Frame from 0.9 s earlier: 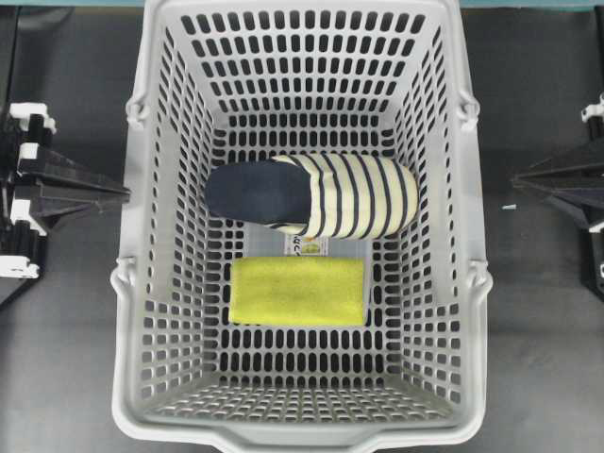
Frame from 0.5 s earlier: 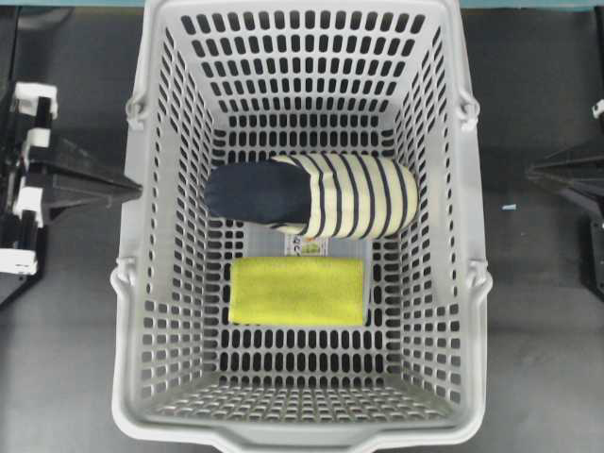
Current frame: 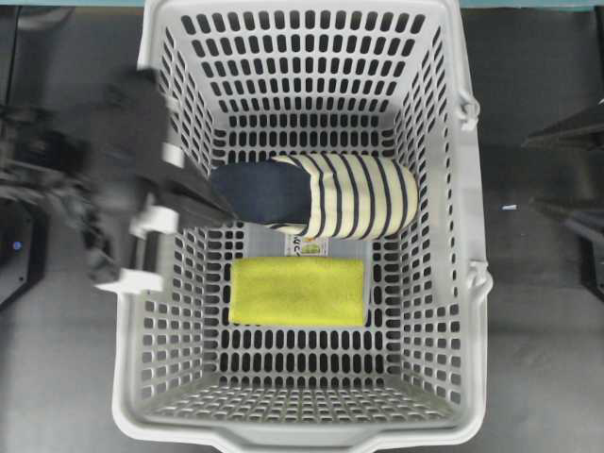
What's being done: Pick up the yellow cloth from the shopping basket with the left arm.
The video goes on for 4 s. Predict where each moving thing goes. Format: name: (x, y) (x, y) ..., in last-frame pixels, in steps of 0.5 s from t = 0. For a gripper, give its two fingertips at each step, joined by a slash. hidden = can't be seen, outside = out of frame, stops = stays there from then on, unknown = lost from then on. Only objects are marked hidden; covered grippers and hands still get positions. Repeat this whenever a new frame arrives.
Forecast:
yellow cloth: (296, 291) (296, 291) (296, 292) (296, 294) (280, 290) (289, 279) (296, 267) (286, 256) (276, 246)
striped slipper: (311, 195) (311, 195) (311, 195) (311, 195) (307, 190) (305, 185) hidden hidden hidden
clear plastic container: (307, 274) (307, 274) (307, 274) (307, 274) (294, 271) (283, 270) stops
robot's left gripper: (257, 213)/(256, 220) (311, 215)/(306, 273) (324, 241)/(318, 311) (316, 255)/(315, 320) (297, 281)/(297, 299) (322, 270)/(322, 290) (342, 240)/(343, 264) (330, 240)/(327, 264) (317, 236)/(314, 260)
robot's right gripper: (556, 212)/(548, 133) (564, 208)/(556, 124) (568, 203)/(562, 119) (571, 201)/(565, 116) (568, 202)/(562, 120) (574, 198)/(569, 115) (584, 195)/(578, 112) stops

